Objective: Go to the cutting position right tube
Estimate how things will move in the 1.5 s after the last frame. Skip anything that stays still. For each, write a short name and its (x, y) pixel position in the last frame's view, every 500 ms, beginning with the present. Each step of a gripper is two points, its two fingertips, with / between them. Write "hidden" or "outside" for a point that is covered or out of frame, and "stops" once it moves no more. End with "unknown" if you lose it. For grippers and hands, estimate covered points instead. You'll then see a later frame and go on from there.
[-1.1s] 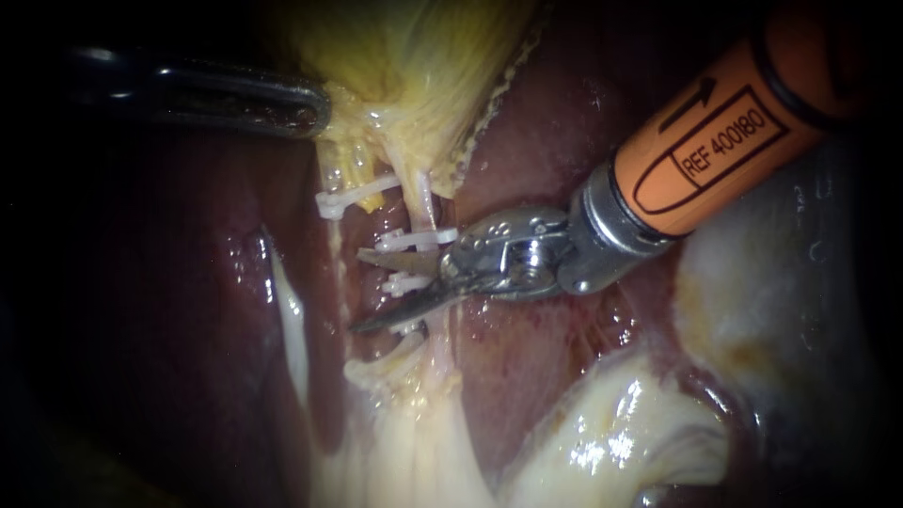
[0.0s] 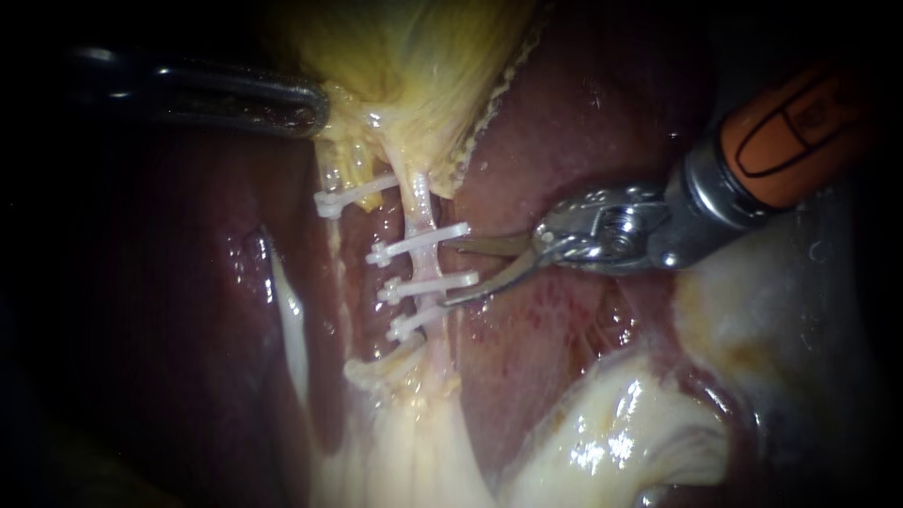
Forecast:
pale pink tube: (427, 274) (427, 274) (411, 274) (400, 275)
white surgical clip: (419, 243) (419, 245) (400, 246) (385, 244)
white surgical clip: (427, 286) (426, 289) (415, 290) (407, 296)
right gripper: (440, 244)/(439, 305) (400, 263)/(387, 308) (365, 268)/(346, 305) (346, 276)/(322, 307)

